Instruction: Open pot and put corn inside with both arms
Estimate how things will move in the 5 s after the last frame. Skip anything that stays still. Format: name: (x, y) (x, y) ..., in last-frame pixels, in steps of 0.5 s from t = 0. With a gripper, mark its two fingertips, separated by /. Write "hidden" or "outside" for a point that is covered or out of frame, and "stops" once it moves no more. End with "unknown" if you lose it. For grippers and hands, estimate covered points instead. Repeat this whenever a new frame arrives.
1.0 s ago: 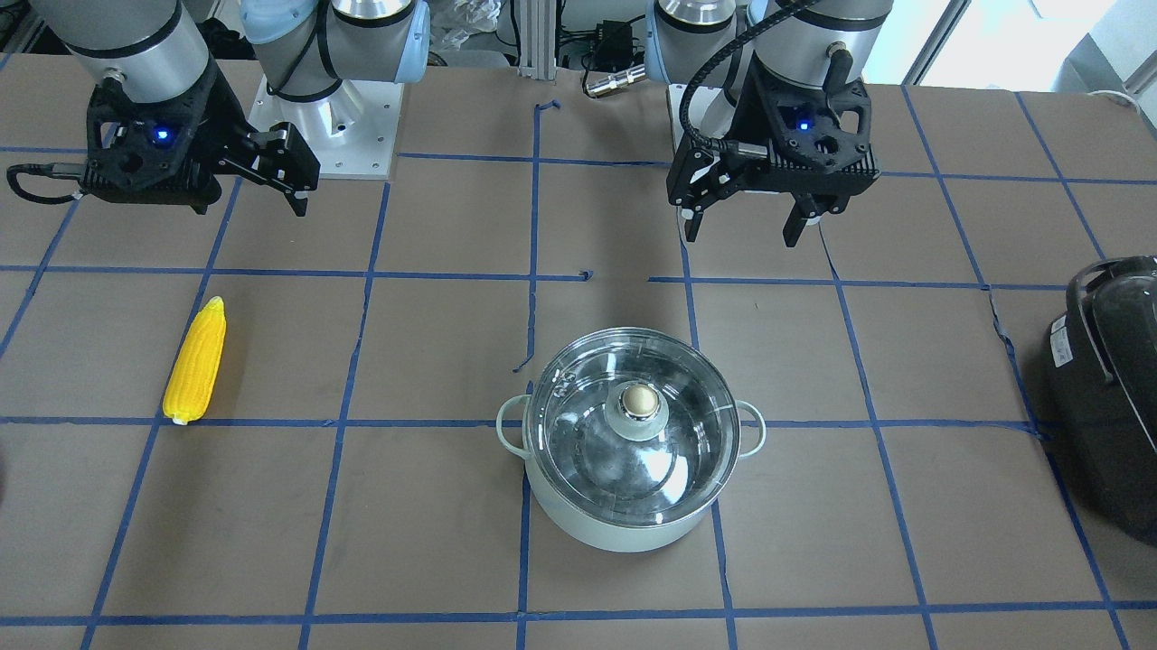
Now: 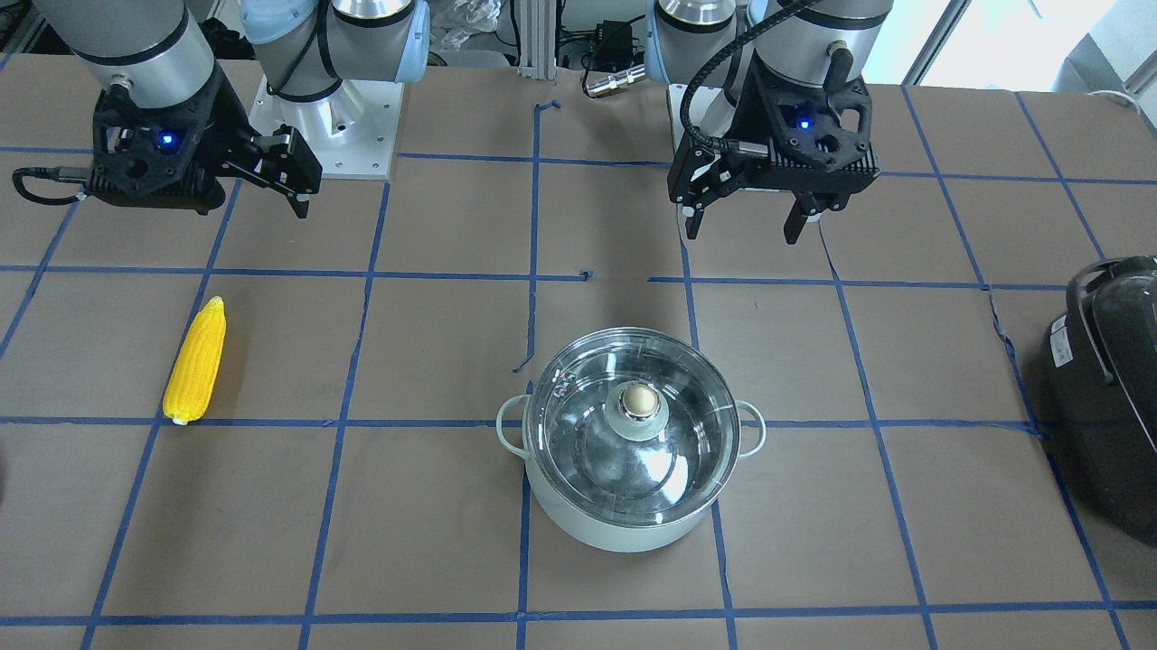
glass pot lid: (633, 422) (633, 422) (633, 422) (633, 422) (633, 422) (650, 429) (691, 445) (746, 448) (806, 445) (866, 443) (871, 442)
yellow corn cob: (195, 361) (195, 361) (195, 361) (195, 361) (195, 361) (195, 361) (195, 361) (197, 361) (200, 361) (202, 361) (251, 378)
robot's left gripper: (783, 240)/(693, 235) (775, 257)/(687, 256) (718, 331)/(635, 337) (675, 387)/(596, 394) (669, 408)/(592, 414) (651, 413)/(609, 416) (697, 424)/(654, 430) (817, 443)/(775, 450) (909, 432)/(870, 436) (905, 436)/(871, 439) (888, 431)/(855, 434)
robot's right gripper: (304, 212)/(213, 209) (304, 212)/(214, 209) (305, 214)/(215, 211) (312, 209)/(224, 206) (296, 230)/(208, 224) (253, 280)/(168, 268) (218, 303)/(145, 290) (232, 345)/(164, 336) (235, 362)/(169, 354) (234, 365)/(185, 358) (215, 367)/(184, 362)

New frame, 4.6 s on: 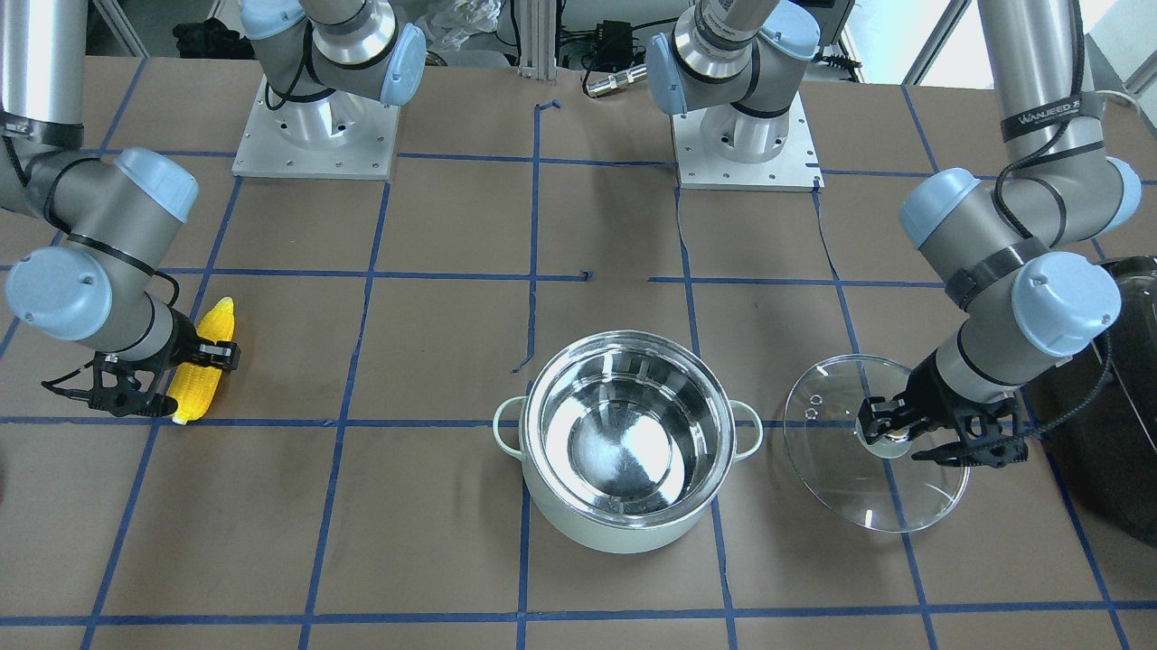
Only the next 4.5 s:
yellow corn cob: (202, 361) (259, 381) (315, 400) (395, 419) (509, 436) (611, 450) stops
robot's left gripper: (902, 435)/(868, 438) (887, 430)/(853, 433) (917, 419)/(853, 423) (911, 363)/(833, 362) (859, 278)/(774, 278) (835, 227)/(748, 225) (829, 220)/(742, 217) stops
robot's right gripper: (231, 365)/(189, 359) (212, 368)/(180, 364) (272, 395)/(237, 393) (440, 419)/(409, 423) (571, 439)/(542, 445) (612, 431)/(585, 438) (645, 413)/(579, 431) (605, 414)/(523, 430) (440, 419)/(345, 419) (320, 332)/(226, 328)

